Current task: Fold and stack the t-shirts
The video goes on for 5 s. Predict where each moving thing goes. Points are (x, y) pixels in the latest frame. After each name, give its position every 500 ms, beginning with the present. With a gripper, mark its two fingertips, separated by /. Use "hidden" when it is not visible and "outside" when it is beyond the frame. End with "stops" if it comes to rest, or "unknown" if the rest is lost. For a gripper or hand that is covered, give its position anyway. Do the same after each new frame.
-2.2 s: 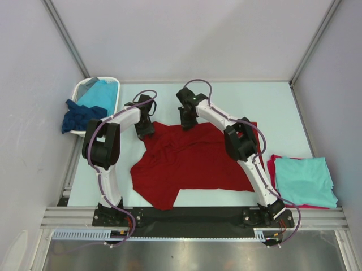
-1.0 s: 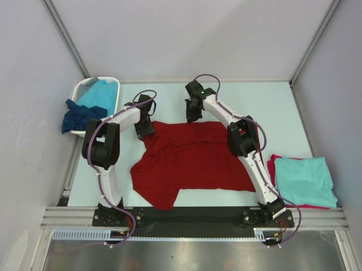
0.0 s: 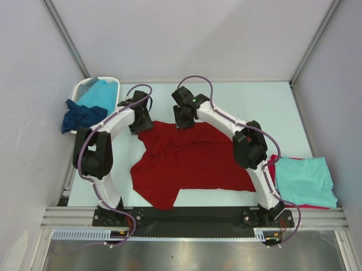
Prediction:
robot's left gripper: (138, 134)/(148, 130) (138, 135)/(148, 132) (138, 135)/(148, 132) (138, 136)/(148, 133) (138, 136)/(148, 133) (138, 137)/(148, 133) (138, 137)/(148, 134) (139, 138)/(149, 135) (140, 139)/(149, 136) (142, 137)/(151, 135) (148, 133)/(156, 131)
robot's right gripper: (178, 129)/(183, 129) (172, 136)/(179, 134) (167, 136)/(174, 135) (169, 135)/(174, 135) (172, 133)/(177, 133) (174, 135)/(174, 135) (180, 142)/(180, 142) (178, 154)/(178, 154) (176, 155)/(179, 155) (168, 123)/(171, 122) (171, 133)/(172, 133)

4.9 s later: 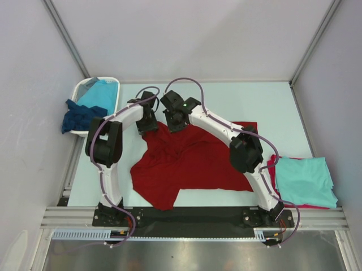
robot's left gripper: (146, 135)/(154, 133) (148, 133)/(156, 131) (147, 130)/(156, 127) (143, 124)/(152, 122) (143, 111)/(152, 108) (148, 119)/(157, 116) (148, 121)/(157, 118) (148, 122)/(157, 120) (148, 123)/(157, 121) (149, 124)/(158, 121) (151, 115)/(160, 112)
robot's right gripper: (172, 132)/(173, 132) (171, 147)/(172, 147) (170, 162)/(171, 162) (177, 137)/(178, 136) (205, 114)/(205, 114) (225, 118)/(228, 119) (237, 119)/(241, 120) (241, 122)/(248, 124) (244, 123)/(245, 123) stops

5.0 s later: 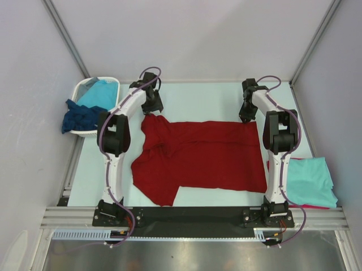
dark red t-shirt: (195, 158) (195, 158) (195, 158) (195, 155) (194, 148) (195, 144) (196, 140) stops
robot's left gripper: (151, 115)/(160, 112) (150, 121)/(158, 119) (155, 121)/(155, 121) (154, 120)/(154, 120) (154, 105)/(154, 105) (152, 108)/(152, 108) (152, 106)/(152, 106) (145, 105)/(154, 101) (136, 96)/(153, 88) (153, 144)/(153, 144) (166, 146)/(167, 145)
robot's right gripper: (244, 123)/(244, 123) (244, 123)/(244, 123) (244, 123)/(244, 123) (244, 122)/(244, 122) (241, 114)/(241, 114) (241, 108)/(241, 108) (242, 105)/(242, 105) (241, 101)/(246, 104) (234, 100)/(243, 104) (230, 132)/(239, 135) (221, 138)/(229, 139)

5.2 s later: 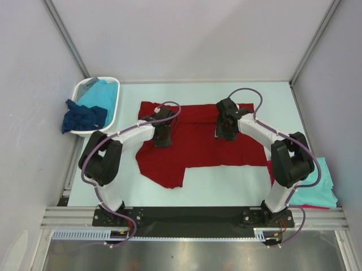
robot's left gripper: (165, 147)/(166, 146) (154, 143)/(154, 142) (144, 142)/(145, 142) (134, 143)/(135, 143) (126, 141)/(126, 141) (139, 135)/(140, 135) (145, 141)/(146, 141) (141, 140)/(142, 140) (155, 159)/(159, 158) (162, 178)/(166, 178) (157, 191)/(164, 191)
robot's right gripper: (218, 138)/(226, 140) (217, 140)/(225, 141) (218, 140)/(225, 141) (219, 143)/(226, 144) (219, 143)/(226, 144) (216, 143)/(222, 144) (222, 137)/(227, 138) (225, 137)/(232, 139) (230, 144)/(239, 146) (228, 148)/(236, 150) (225, 149)/(236, 150)

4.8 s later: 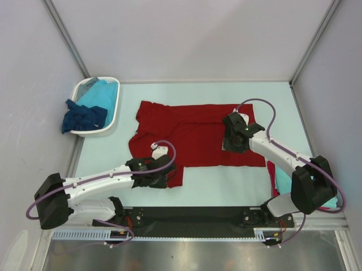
robot's left gripper: (160, 183)/(164, 183) (159, 191)/(166, 192) (162, 184)/(169, 185) (160, 187)/(168, 187) (166, 186)/(166, 186) stops
robot's right gripper: (226, 149)/(235, 151) (226, 149)/(237, 150) (227, 148)/(237, 149) (227, 148)/(238, 149) (231, 146)/(240, 148) (237, 159)/(248, 162) (244, 165)/(255, 169) (245, 164)/(255, 168) (248, 161)/(257, 166) (251, 158)/(260, 163) (250, 163)/(258, 167)

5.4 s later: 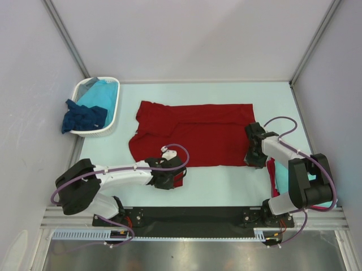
robot's right gripper: (250, 164)/(257, 167) (252, 166)/(252, 166) (252, 162)/(255, 164) (249, 164)/(258, 168) (248, 165)/(253, 167) (249, 165)/(249, 165) (248, 165)/(256, 169) stops

